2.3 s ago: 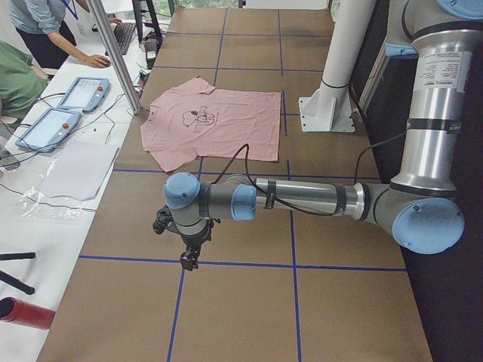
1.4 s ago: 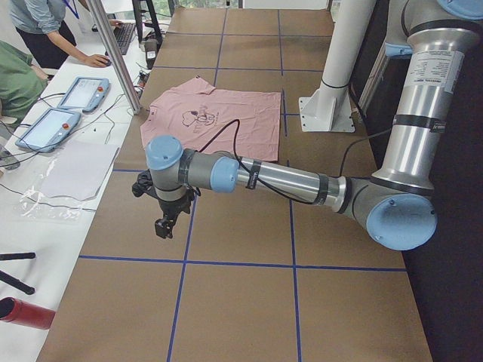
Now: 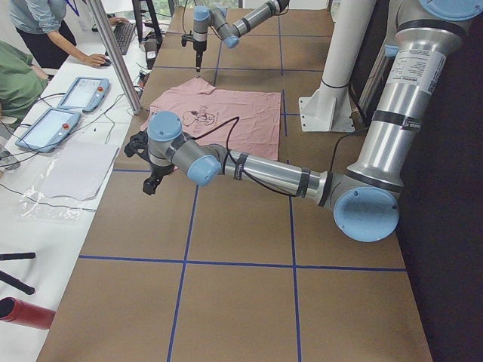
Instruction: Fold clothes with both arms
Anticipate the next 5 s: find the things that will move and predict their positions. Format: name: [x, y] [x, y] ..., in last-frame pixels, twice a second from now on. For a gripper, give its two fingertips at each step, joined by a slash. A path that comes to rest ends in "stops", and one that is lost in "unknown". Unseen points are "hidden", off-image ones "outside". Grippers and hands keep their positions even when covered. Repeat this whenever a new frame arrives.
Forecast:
robot's left gripper: [152, 192]/[168, 173] [152, 191]/[167, 172] [152, 191]/[167, 171] [152, 191]/[167, 171] [152, 190]/[167, 171] [151, 189]/[166, 170] [151, 190]/[166, 170] [151, 190]/[166, 171] [150, 189]/[166, 170] [151, 183]/[165, 164] [163, 168]/[169, 150]
robot's right gripper: [198, 72]/[199, 64] [199, 78]/[200, 70] [199, 81]/[200, 74] [199, 82]/[200, 76] [199, 81]/[199, 79] [195, 81]/[195, 81] [193, 87]/[193, 87] [189, 95]/[189, 95] [187, 96]/[187, 96] [186, 99]/[187, 92] [191, 86]/[195, 77]

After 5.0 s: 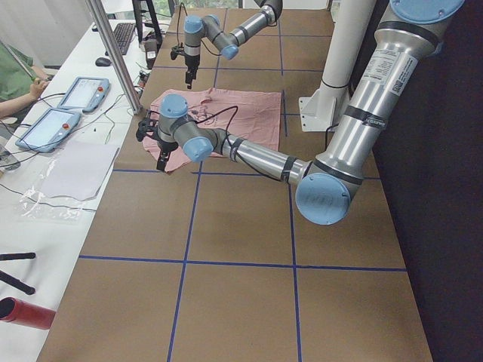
robot's left gripper: [163, 168]/[169, 150] [166, 169]/[169, 154] [167, 175]/[171, 161] [167, 175]/[170, 164] [168, 165]/[168, 165] [170, 135]/[170, 134] [178, 118]/[178, 117] [183, 116]/[183, 104] [198, 119]/[199, 104] [213, 124]/[217, 109] [216, 127]/[220, 112]
robot's right gripper: [191, 84]/[196, 75] [200, 66]/[202, 58] [200, 65]/[203, 57] [200, 66]/[203, 58] [200, 66]/[203, 58] [201, 66]/[203, 58] [201, 67]/[204, 58] [202, 67]/[204, 59] [222, 72]/[226, 65] [260, 84]/[264, 76] [276, 95]/[279, 86]

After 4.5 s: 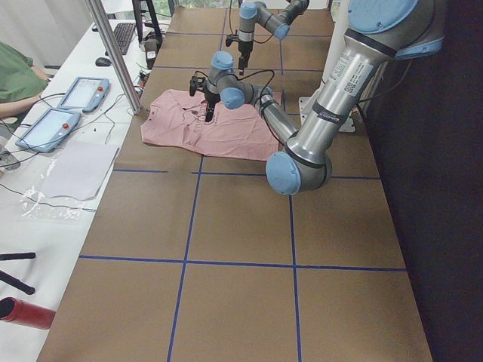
robot's left gripper: [213, 124]/[216, 109] [216, 127]/[220, 112] [216, 128]/[220, 113] [216, 128]/[220, 113] [216, 128]/[220, 113] [216, 128]/[221, 113] [217, 127]/[221, 113] [233, 141]/[230, 126] [266, 158]/[259, 144] [275, 163]/[267, 150] [275, 164]/[269, 152]
robot's right gripper: [258, 83]/[262, 75] [276, 94]/[279, 86] [276, 97]/[279, 88] [276, 98]/[279, 89] [277, 98]/[279, 91] [277, 97]/[278, 94] [277, 95]/[277, 95] [273, 91]/[273, 91] stops

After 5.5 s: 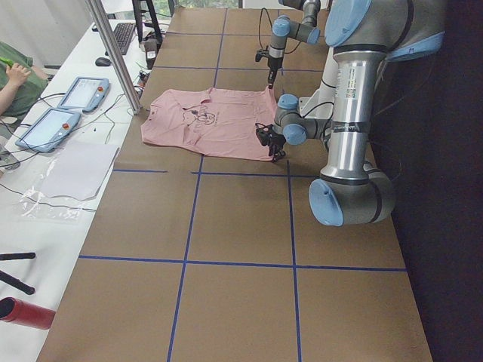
pink T-shirt: [211, 123] [215, 120] [219, 118] [225, 115] [234, 113] [231, 114] [222, 116] [218, 116] [213, 117] [209, 117] [209, 116]
robot's left gripper: [273, 161]/[270, 156] [272, 156]/[272, 155] [278, 137]/[278, 137] [291, 118]/[291, 118] [299, 109]/[299, 109] [275, 109]/[275, 109] [233, 119]/[233, 119] [198, 131]/[198, 131] [182, 143]/[182, 143] [179, 139]/[179, 139] [179, 136]/[178, 136]
robot's right gripper: [270, 89]/[270, 89] [270, 88]/[270, 88] [273, 79]/[273, 79] [286, 70]/[286, 70] [295, 65]/[295, 65] [265, 66]/[265, 66] [228, 66]/[228, 66] [201, 74]/[201, 74] [190, 76]/[190, 75] [187, 77]/[187, 77] [188, 79]/[188, 78]

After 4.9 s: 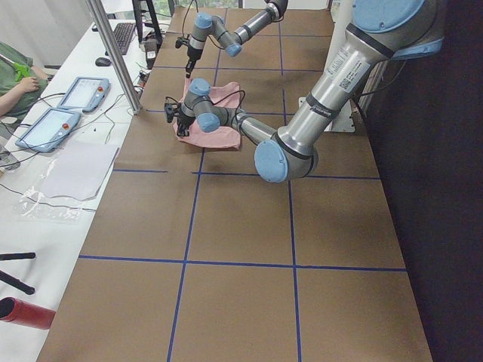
pink T-shirt: [209, 116] [209, 118] [209, 118] [209, 118] [209, 118] [209, 118] [209, 117] [223, 109] [237, 102] [251, 96] [254, 94]
robot's left gripper: [178, 136]/[178, 136] [180, 140]/[177, 129] [186, 129]/[182, 113] [189, 126]/[185, 110] [189, 125]/[186, 109] [189, 125]/[186, 108] [190, 122]/[187, 106] [193, 118]/[190, 102] [198, 116]/[195, 100] [227, 121]/[221, 106] [261, 128]/[252, 116]
robot's right gripper: [188, 78]/[188, 78] [190, 80]/[193, 76] [212, 76]/[215, 71] [225, 85]/[228, 79] [230, 88]/[232, 82] [232, 88]/[233, 87] [237, 84]/[237, 84] [269, 74]/[269, 74] [296, 74]/[296, 74] [286, 69]/[285, 66] [268, 61]/[269, 58]

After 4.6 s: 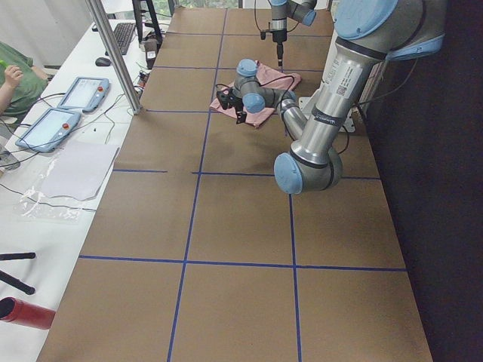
pink T-shirt: [254, 94] [254, 94] [254, 94] [254, 94] [254, 94] [252, 95] [245, 101] [234, 106] [226, 109] stops
robot's left gripper: [237, 123]/[230, 109] [262, 128]/[254, 117] [263, 128]/[255, 118] [262, 128]/[255, 120] [258, 123]/[258, 123] [249, 122]/[249, 122] [222, 127]/[222, 127] [189, 124]/[189, 124] [180, 122]/[180, 122] [175, 127]/[173, 119] [190, 121]/[187, 106]
robot's right gripper: [280, 67]/[280, 63] [267, 61]/[268, 58] [266, 60]/[267, 57] [266, 60]/[267, 57] [265, 59]/[267, 57] [265, 59]/[266, 57] [265, 60]/[266, 57] [263, 60]/[265, 58] stops

